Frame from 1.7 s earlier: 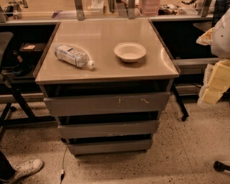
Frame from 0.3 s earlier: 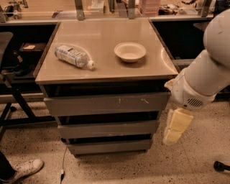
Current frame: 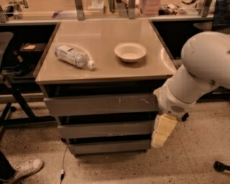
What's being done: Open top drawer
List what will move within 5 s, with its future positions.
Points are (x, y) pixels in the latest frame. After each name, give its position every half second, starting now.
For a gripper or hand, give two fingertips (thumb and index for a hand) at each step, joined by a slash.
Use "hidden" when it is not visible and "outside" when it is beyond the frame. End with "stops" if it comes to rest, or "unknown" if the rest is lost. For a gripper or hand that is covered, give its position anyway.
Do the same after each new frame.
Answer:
gray top drawer: (106, 78) (106, 78) (106, 78) (106, 78) (106, 78) (106, 78) (106, 78) (106, 78) (106, 78) (107, 83) (107, 88)
robot gripper with yellow fingers: (155, 145)/(154, 93) (153, 145)/(154, 94) (144, 139)/(149, 93) (137, 132)/(144, 91) (134, 128)/(141, 90) (132, 125)/(139, 89) (130, 124)/(137, 89) (128, 124)/(135, 90) (127, 128)/(133, 95) (130, 133)/(135, 98) (134, 141)/(139, 103)
human hand on the left: outside outside outside outside outside (2, 119)/(0, 124) (4, 120)/(0, 125) (7, 127)/(0, 132) outside outside outside

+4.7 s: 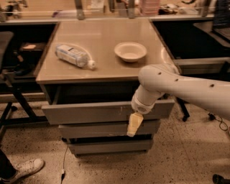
gray top drawer: (107, 85) (107, 89) (107, 94) (107, 97) (107, 97) (107, 97) (107, 99) (107, 103) (108, 107) (108, 112) (108, 115)
robot gripper with yellow fingers: (130, 135)/(135, 100) (135, 144)/(140, 105) (140, 153)/(145, 111) (141, 154)/(146, 112) (134, 141)/(139, 103) (133, 149)/(137, 110) (134, 155)/(137, 115) (137, 162)/(140, 120) (143, 172)/(145, 126) (147, 179)/(149, 130) (151, 183)/(153, 135)
human hand on the right: outside outside outside outside (216, 23)/(208, 26) (214, 28)/(205, 27) (213, 30)/(206, 28) (214, 31)/(208, 27) stops

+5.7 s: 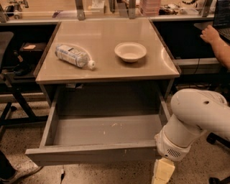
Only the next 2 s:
gray top drawer: (109, 118) (109, 119) (109, 122) stops
robot gripper with yellow fingers: (156, 183)/(156, 137) (158, 183)/(158, 139) (164, 183)/(166, 142) (171, 183)/(175, 137) (179, 183)/(185, 132)
human hand on the right: (216, 30)/(209, 26) (216, 30)/(208, 27) (219, 26)/(206, 25) stops

